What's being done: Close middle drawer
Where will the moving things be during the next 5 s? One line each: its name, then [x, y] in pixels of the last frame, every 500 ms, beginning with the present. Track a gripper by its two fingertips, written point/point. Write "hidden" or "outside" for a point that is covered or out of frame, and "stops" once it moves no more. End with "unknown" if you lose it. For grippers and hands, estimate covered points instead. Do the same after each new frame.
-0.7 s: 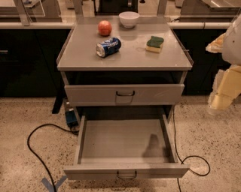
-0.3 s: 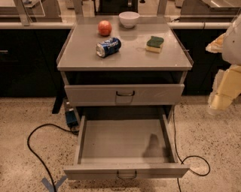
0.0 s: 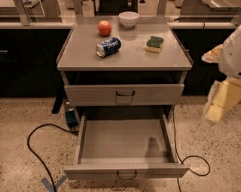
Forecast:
robot gripper with yellow fingers: [202, 59]/[207, 123] [185, 90]/[186, 162] [167, 123]/[171, 184] [152, 154]/[160, 190] [144, 179]/[151, 190] [147, 182]/[152, 190] [149, 184]/[153, 190] [149, 187]/[149, 190] [145, 185]/[144, 190] [139, 178]/[137, 190] [136, 174]/[134, 190]

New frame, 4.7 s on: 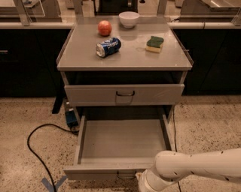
gray drawer with black handle: [125, 144] [125, 144] [125, 144] [125, 143] [125, 141] [125, 140] [124, 131] [124, 131] [124, 121] stops
robot gripper with yellow fingers: [136, 174]/[134, 190] [136, 173]/[134, 190] [136, 172]/[133, 190] [136, 171]/[132, 190] [136, 169]/[131, 190] [138, 166]/[135, 190] [142, 157]/[137, 190] [140, 152]/[134, 185] [137, 139]/[129, 169] [139, 140]/[131, 169] [139, 138]/[133, 164]

